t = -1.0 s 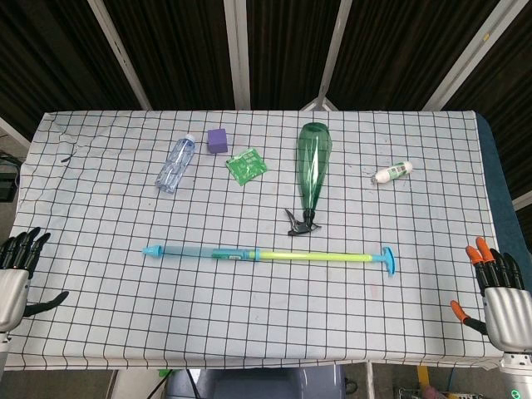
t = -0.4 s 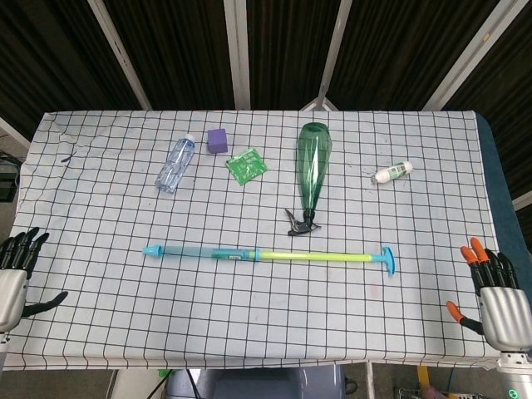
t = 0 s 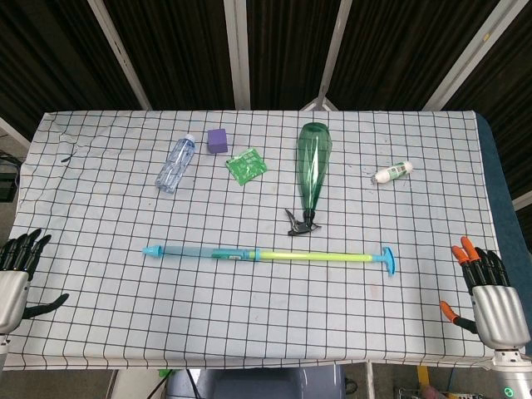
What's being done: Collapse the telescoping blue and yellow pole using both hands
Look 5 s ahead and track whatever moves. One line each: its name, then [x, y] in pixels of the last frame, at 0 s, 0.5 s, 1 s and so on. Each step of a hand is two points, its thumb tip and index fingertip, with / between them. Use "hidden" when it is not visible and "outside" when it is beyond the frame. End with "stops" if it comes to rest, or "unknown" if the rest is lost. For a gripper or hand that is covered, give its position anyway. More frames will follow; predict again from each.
left robot hand: [67, 295]/[50, 236] [69, 295]/[52, 236] [70, 295]/[53, 237] [70, 295]/[54, 236] [72, 295]/[55, 236] [72, 294]/[56, 235] [78, 292]/[62, 233] [111, 270]/[109, 226] [149, 259]/[151, 230] [164, 258]/[166, 236] [164, 257]/[166, 240]
right robot hand: [441, 303]/[454, 248] [413, 289]/[413, 249] [368, 271]/[367, 244] [366, 268]/[365, 246] [367, 265]/[368, 250] stops

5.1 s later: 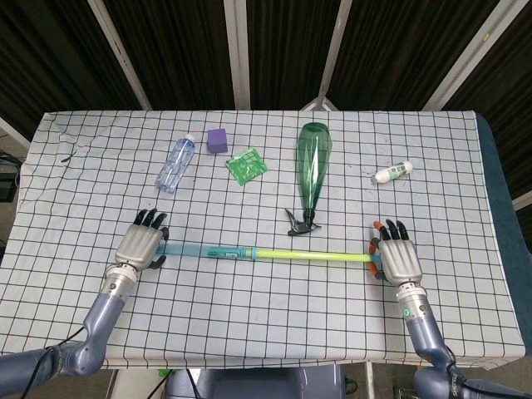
blue and yellow telescoping pole: [268, 254] [268, 254] [267, 253] [269, 254] [272, 257] [274, 261] [274, 265] [274, 268] stops
left robot hand: [164, 257]/[165, 240] [166, 257]/[167, 243] [166, 255]/[166, 242] [170, 259]/[171, 244] [184, 261]/[185, 246] [196, 264]/[197, 249] [205, 267]/[206, 252] [209, 270]/[210, 255] [207, 275]/[213, 240] [192, 279]/[200, 227] [143, 285]/[143, 229]
right robot hand: [371, 264]/[372, 253] [371, 264]/[372, 253] [370, 262]/[370, 250] [365, 261]/[365, 249] [358, 265]/[357, 253] [348, 271]/[347, 259] [340, 277]/[338, 265] [335, 280]/[333, 268] [336, 282]/[330, 251] [348, 284]/[343, 234] [389, 287]/[391, 231]

